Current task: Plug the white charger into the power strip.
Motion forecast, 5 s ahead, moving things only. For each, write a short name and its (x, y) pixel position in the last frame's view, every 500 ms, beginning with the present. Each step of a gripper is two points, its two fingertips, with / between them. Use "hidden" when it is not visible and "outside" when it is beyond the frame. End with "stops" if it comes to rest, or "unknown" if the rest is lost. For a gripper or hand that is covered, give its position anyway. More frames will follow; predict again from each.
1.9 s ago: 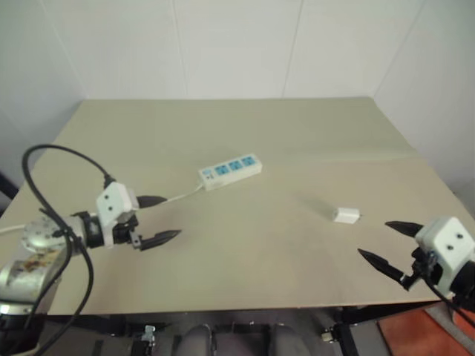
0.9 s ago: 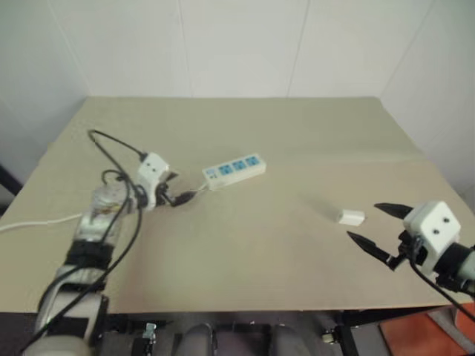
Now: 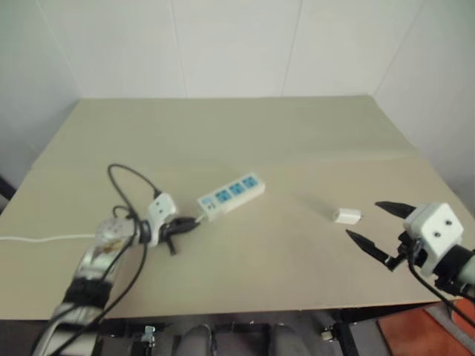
white power strip: (232, 196) (239, 222) (239, 222) (238, 219) (265, 229) (275, 237) (278, 238) stops
white charger: (347, 216) (353, 219) (353, 219) (353, 219) (356, 220) (353, 219) (356, 220) (356, 220) (354, 220) (331, 209) (262, 180)
left gripper: (197, 220)/(200, 223) (189, 218)/(197, 242) (216, 211)/(225, 239) (219, 209)/(231, 234) (245, 215)/(252, 243) (255, 221)/(259, 251) (258, 221)/(262, 251) stops
right gripper: (374, 203)/(345, 229) (375, 200)/(346, 226) (372, 200)/(343, 226) (371, 198)/(342, 226) (367, 189)/(340, 217) (365, 178)/(340, 208) (355, 178)/(345, 209) (346, 200)/(345, 226) (343, 209)/(341, 229) (323, 203)/(321, 214) (255, 173)/(249, 181)

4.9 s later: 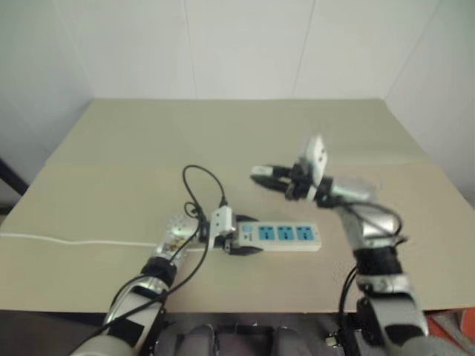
white power strip: (280, 236) (277, 236) (275, 236) (275, 236) (276, 237) (276, 239) (274, 240) (271, 240) (270, 240) (273, 240) (274, 239)
white charger: (262, 175) (260, 202) (259, 215) (260, 216) (261, 220) (264, 224) (264, 225) (260, 225) (259, 225) (262, 226) (263, 225)
left gripper: (260, 220)/(264, 250) (256, 220)/(261, 249) (255, 220)/(260, 249) (255, 220)/(260, 250) (255, 221)/(260, 250) (256, 223)/(261, 252) (254, 224)/(259, 253) (251, 224)/(257, 253) (249, 225)/(255, 254) (244, 226)/(247, 261) (202, 207)/(203, 242)
right gripper: (255, 168)/(249, 176) (254, 193)/(248, 203) (253, 206)/(248, 217) (254, 206)/(249, 218) (255, 210)/(250, 222) (259, 214)/(253, 228) (259, 215)/(253, 229) (255, 215)/(250, 229) (259, 216)/(249, 236) (266, 218)/(259, 250) (339, 214)/(329, 245)

